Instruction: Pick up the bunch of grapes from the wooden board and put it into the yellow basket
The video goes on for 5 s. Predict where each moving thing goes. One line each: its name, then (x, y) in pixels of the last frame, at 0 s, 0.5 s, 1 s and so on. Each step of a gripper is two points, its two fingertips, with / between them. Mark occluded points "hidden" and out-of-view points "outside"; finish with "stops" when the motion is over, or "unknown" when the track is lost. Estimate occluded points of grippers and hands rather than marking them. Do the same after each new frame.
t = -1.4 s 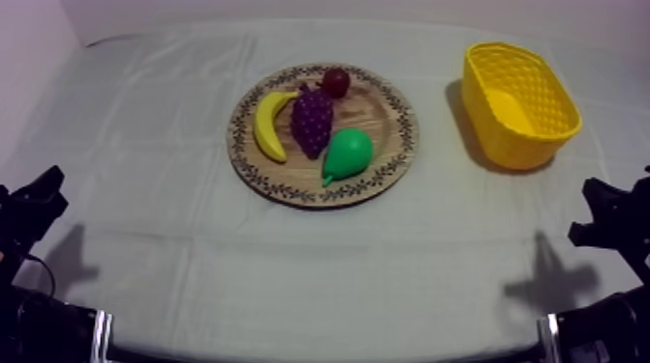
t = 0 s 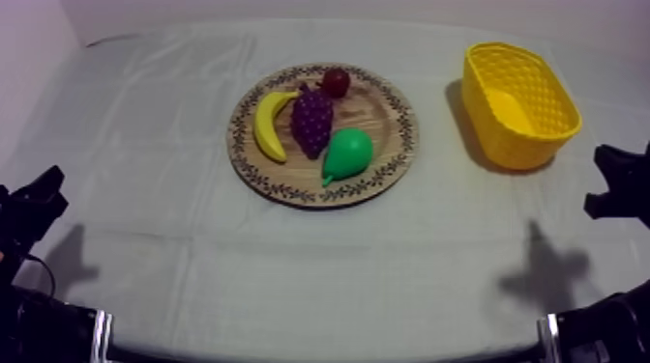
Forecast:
robot's right gripper: (600, 160)/(601, 159) (605, 99)/(606, 99) (564, 57)/(565, 57) (511, 33)/(511, 33) (458, 9)/(458, 9) outside outside outside (314, 41)/(314, 41) (301, 58)/(326, 53) (279, 67)/(356, 51)

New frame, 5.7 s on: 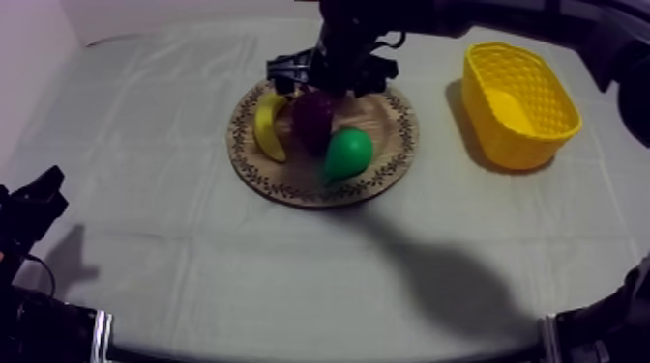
purple bunch of grapes: (312, 121) (312, 121) (312, 121) (312, 121) (317, 117) (347, 96) (420, 62) (493, 27) (560, 24) (558, 52) (546, 56)
robot's right gripper: (287, 109)/(353, 91) (278, 121)/(338, 104) (278, 128)/(335, 110) (286, 126)/(327, 113) (291, 125)/(331, 113) (314, 94)/(356, 83) (361, 62)/(407, 53) (448, 9)/(494, 9) (538, 2)/(581, 7) (530, 34)/(572, 35) (521, 39)/(560, 40)

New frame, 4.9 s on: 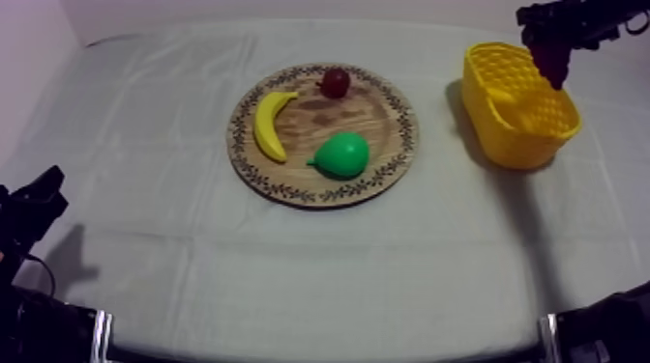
purple bunch of grapes: (548, 55) (538, 67) (529, 92) (522, 105) (519, 110) (511, 107) stops
robot's right gripper: (522, 39)/(562, 40) (511, 58)/(548, 58) (501, 88)/(536, 86) (496, 101)/(531, 98) (493, 100)/(537, 99) (499, 87)/(551, 87) (511, 79)/(560, 78) (542, 100)/(571, 94) (578, 172)/(589, 168) (585, 201)/(585, 201) (589, 196)/(590, 196)

